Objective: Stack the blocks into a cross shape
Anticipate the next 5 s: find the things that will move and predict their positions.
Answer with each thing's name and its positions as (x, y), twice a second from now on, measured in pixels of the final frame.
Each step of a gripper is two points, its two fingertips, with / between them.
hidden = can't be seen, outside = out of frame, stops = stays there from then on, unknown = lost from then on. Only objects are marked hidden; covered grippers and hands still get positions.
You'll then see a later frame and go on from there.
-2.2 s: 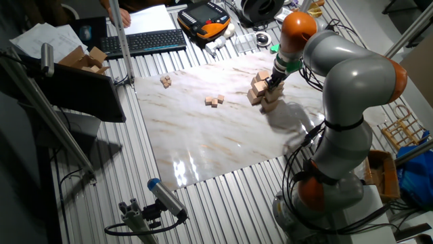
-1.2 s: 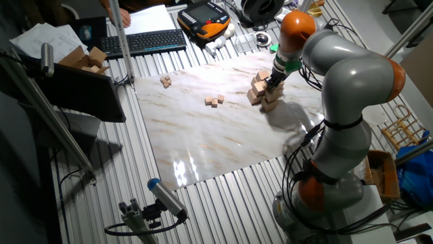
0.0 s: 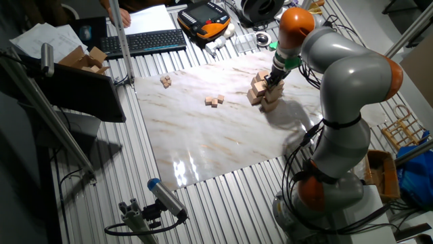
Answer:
gripper: (269, 87)/(273, 85) (267, 88)/(275, 85) (263, 84)/(272, 82) (254, 85)/(263, 83) (242, 91)/(252, 90) (241, 91)/(252, 90) (240, 91)/(253, 90) (230, 91)/(243, 92) (220, 90)/(233, 91) (218, 92)/(231, 93) (216, 94)/(229, 96)

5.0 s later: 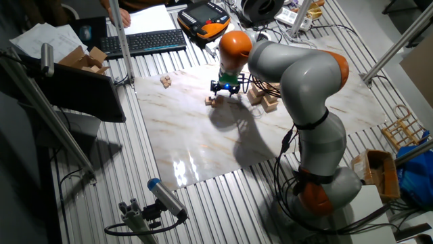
small wooden cube: (221, 99) (221, 99) (221, 99) (221, 99) (221, 99) (225, 94) (236, 86) (244, 81) (248, 79) (247, 79) (251, 73)
gripper: (216, 94)/(229, 96) (215, 95)/(228, 97) (215, 97)/(227, 99) (216, 99)/(225, 101) (217, 99)/(223, 100) (220, 95)/(226, 95) (231, 88)/(237, 88) (242, 81)/(247, 80) (243, 80)/(249, 79) (243, 80)/(248, 79) (247, 74)/(252, 73)

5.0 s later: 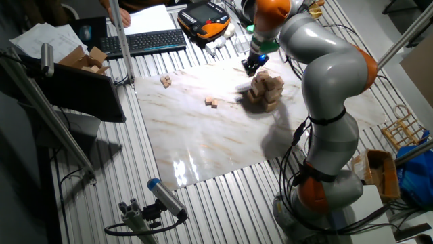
small wooden cube: (251, 73) (261, 67) (263, 69) (264, 71) (264, 72) (264, 73) stops
gripper: (247, 74)/(252, 73) (257, 68)/(261, 66) (262, 69)/(266, 67) (261, 72)/(265, 70) (260, 73)/(265, 71) (260, 74)/(265, 72) (261, 75)/(266, 73) stops

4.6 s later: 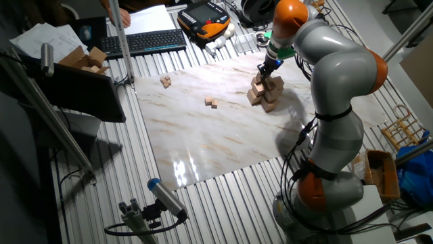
gripper: (261, 77)/(266, 76) (261, 77)/(266, 76) (260, 77)/(267, 75) (259, 73)/(268, 70) (253, 71)/(262, 69) (243, 77)/(253, 77) (239, 78)/(248, 79) (238, 79)/(248, 79) (238, 79)/(248, 78) (233, 82)/(242, 82) (222, 89)/(232, 89)

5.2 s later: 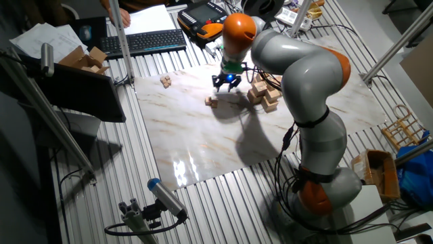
gripper: (218, 91)/(228, 91) (217, 91)/(227, 91) (216, 91)/(229, 90) (213, 96)/(224, 95) (209, 99)/(222, 99) (207, 102)/(220, 102) (206, 104)/(219, 103) (206, 104)/(219, 104) (209, 104)/(221, 103) (212, 105)/(218, 104) (213, 102)/(218, 102)

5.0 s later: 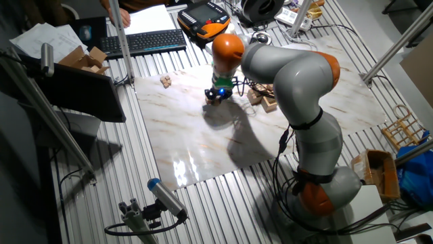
small wooden cube: (216, 102) (224, 93) (233, 86) (233, 86) (233, 86) (233, 86) (240, 81) (248, 77) (256, 71) (262, 69) (263, 68)
gripper: (213, 102)/(218, 102) (221, 92)/(227, 93) (230, 86)/(236, 88) (230, 86)/(235, 88) (229, 86)/(234, 88) (230, 85)/(234, 88) (232, 84)/(236, 88) (244, 77)/(248, 81) (254, 70)/(259, 74) (260, 69)/(265, 72) (261, 68)/(265, 72)

